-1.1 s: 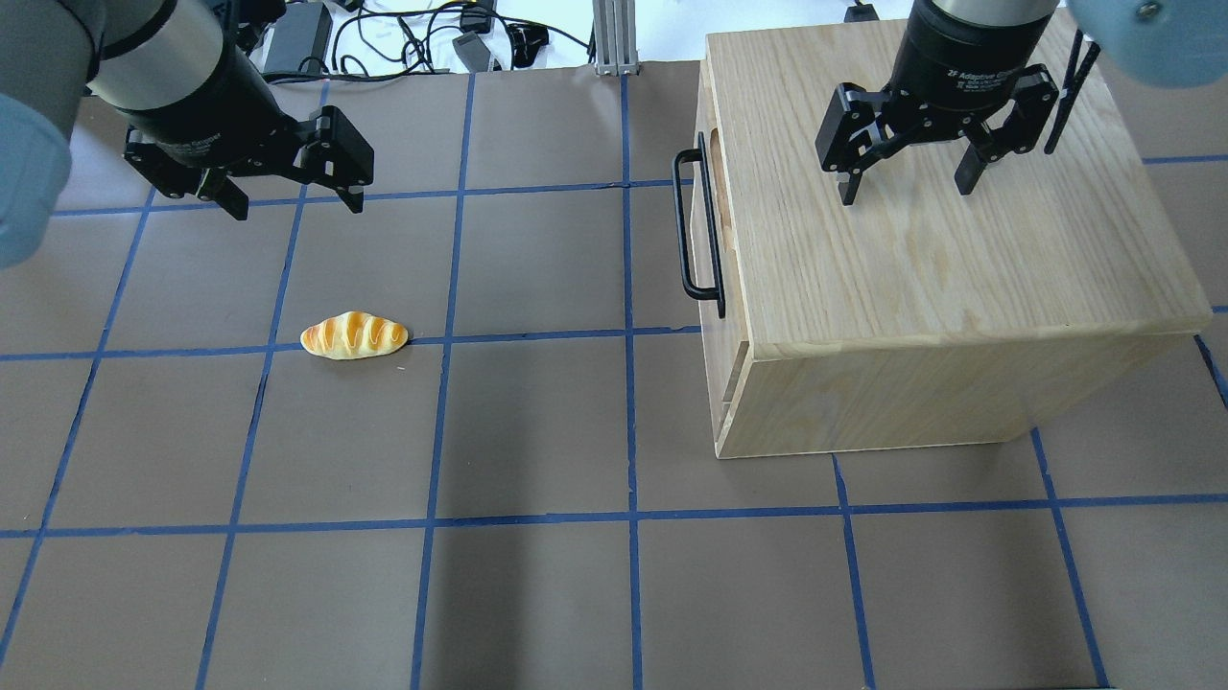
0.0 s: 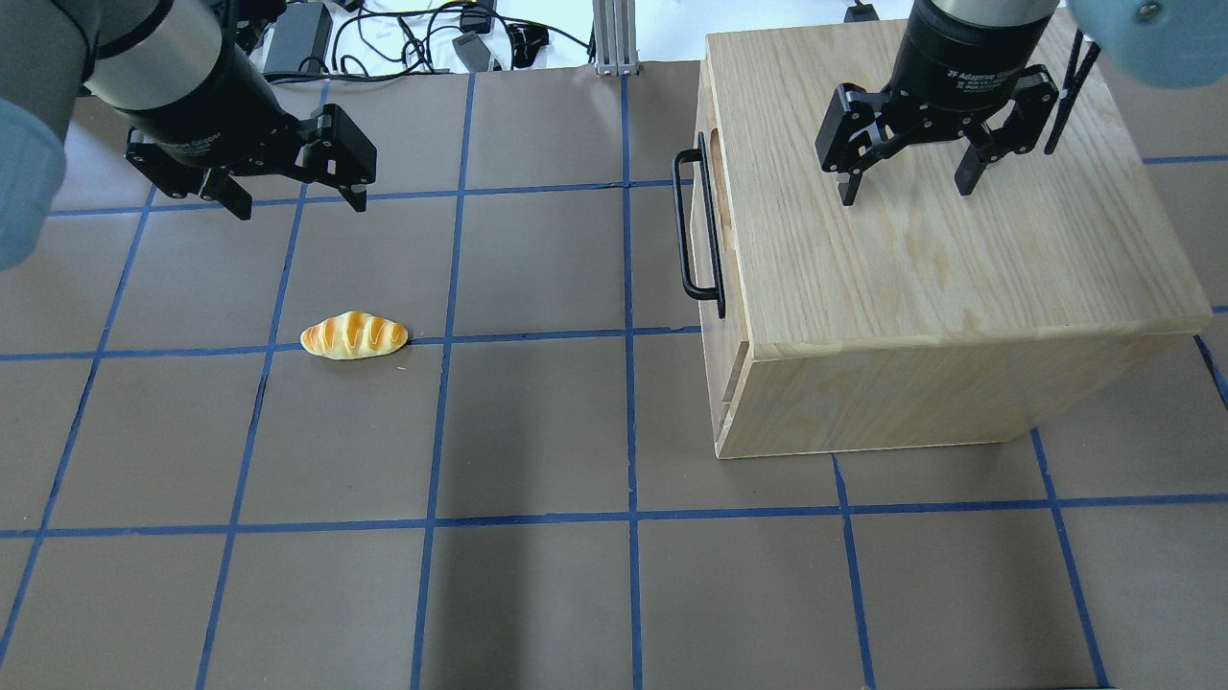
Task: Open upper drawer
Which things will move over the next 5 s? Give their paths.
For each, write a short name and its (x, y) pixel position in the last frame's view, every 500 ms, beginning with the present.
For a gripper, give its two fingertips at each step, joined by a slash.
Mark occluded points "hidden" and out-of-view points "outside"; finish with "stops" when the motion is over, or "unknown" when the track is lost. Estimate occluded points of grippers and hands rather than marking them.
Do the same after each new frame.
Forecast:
wooden upper drawer with black handle: (873, 226) (873, 226) (873, 226) (873, 226) (873, 226) (856, 227) (772, 232) (704, 236) (665, 238) (606, 241) (597, 241)
left gripper: (246, 217)/(361, 209) (354, 220)/(461, 207) (463, 223)/(562, 204) (559, 234)/(653, 214) (606, 254)/(699, 235) (586, 248)/(677, 235) (504, 230)/(590, 217) (443, 232)/(528, 220) (408, 237)/(492, 226) (337, 236)/(427, 223) (279, 242)/(381, 226)

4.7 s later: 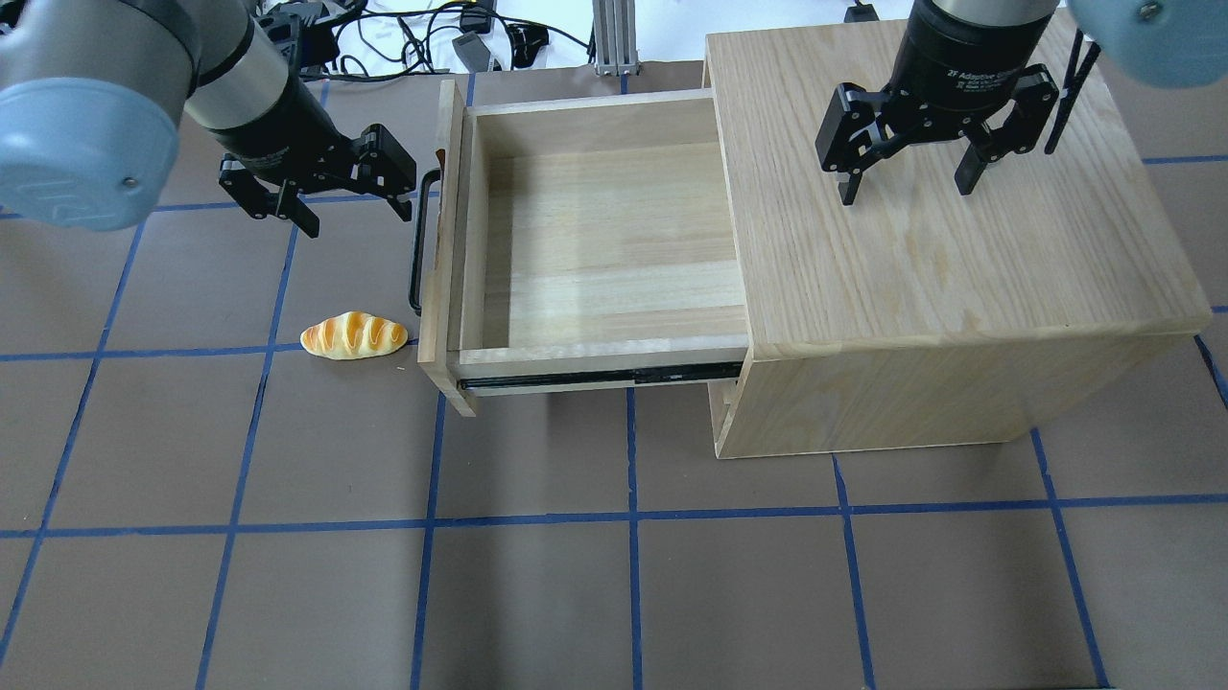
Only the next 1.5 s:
left gripper: (315, 236)/(407, 219) (253, 246)/(363, 231) (238, 239)/(350, 226) (244, 228)/(353, 217)

